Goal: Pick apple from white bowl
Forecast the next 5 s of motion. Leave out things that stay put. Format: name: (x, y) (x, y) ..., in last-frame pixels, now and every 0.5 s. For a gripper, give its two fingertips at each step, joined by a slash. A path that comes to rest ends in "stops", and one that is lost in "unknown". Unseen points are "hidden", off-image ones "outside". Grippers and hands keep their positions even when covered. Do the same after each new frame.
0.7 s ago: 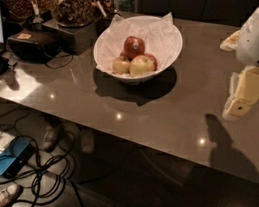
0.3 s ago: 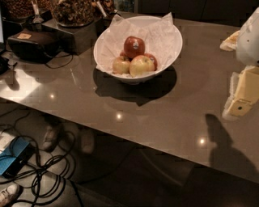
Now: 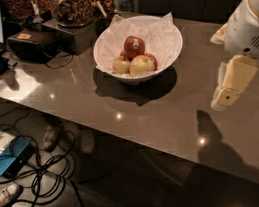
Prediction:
robot gripper with yellow fingers: (218, 108)/(218, 96) (199, 97)/(200, 85) (184, 86)/(184, 75) (170, 74)/(170, 64) (156, 63)/(157, 53) (149, 58)/(150, 48) (141, 52)/(143, 42) (135, 49)/(137, 38) (132, 49)/(135, 38) (129, 49)/(132, 38) (127, 52)/(131, 40)

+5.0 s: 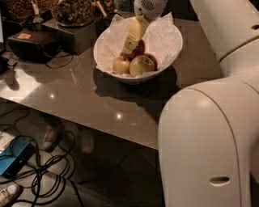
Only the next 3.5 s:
red apple with sticker: (134, 47) (134, 47) (134, 47) (134, 47) (134, 47) (132, 45) (128, 41) (126, 40)
robot gripper with yellow fingers: (127, 52)/(131, 40) (127, 55)/(133, 41) (127, 58)/(133, 43) (128, 59)/(134, 44) (128, 58)/(133, 45) (126, 57)/(132, 44) (123, 53)/(128, 40) (120, 53)/(126, 39)

